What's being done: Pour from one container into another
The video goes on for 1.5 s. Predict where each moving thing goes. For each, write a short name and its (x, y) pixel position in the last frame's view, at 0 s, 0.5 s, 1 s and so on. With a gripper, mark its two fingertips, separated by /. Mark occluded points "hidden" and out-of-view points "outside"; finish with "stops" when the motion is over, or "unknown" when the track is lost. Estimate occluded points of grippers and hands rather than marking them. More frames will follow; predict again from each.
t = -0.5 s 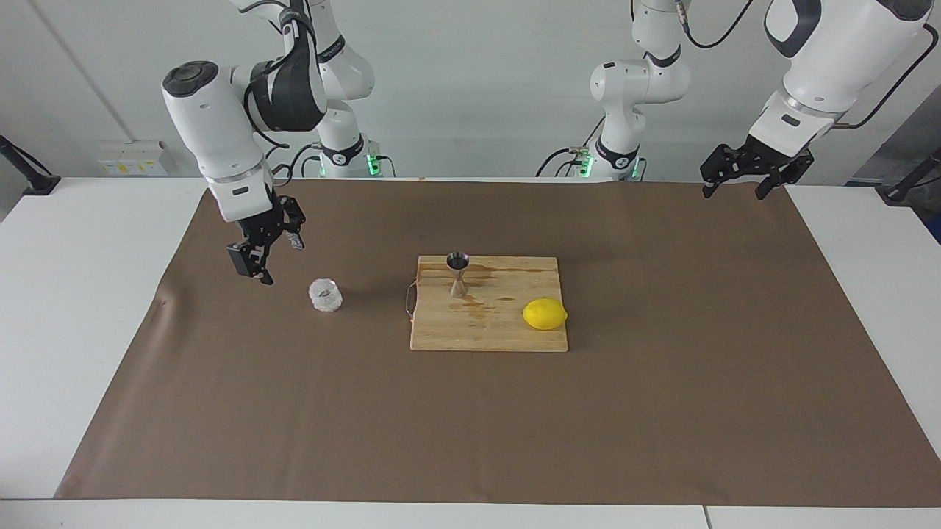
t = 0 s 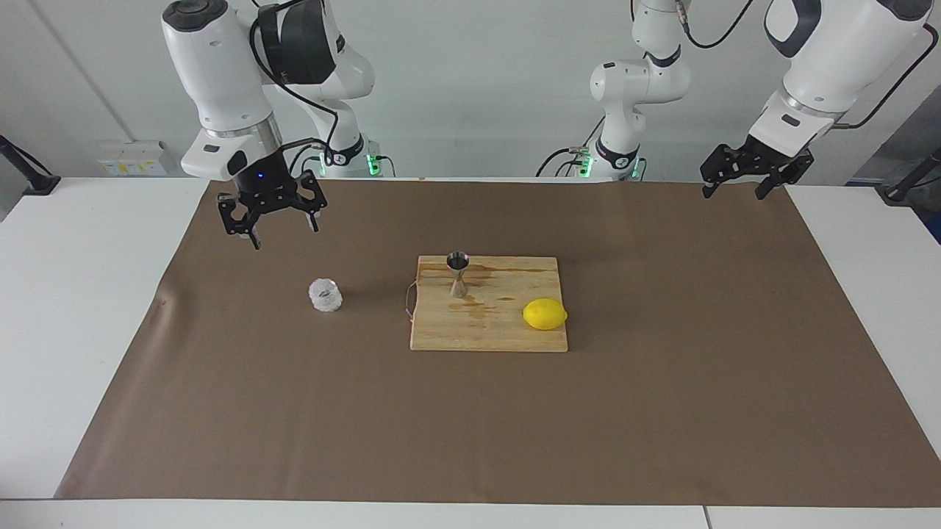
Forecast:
robot's right gripper: (261, 246)/(314, 230) (239, 206)/(292, 208) (234, 189)/(284, 197) (244, 188)/(294, 194)

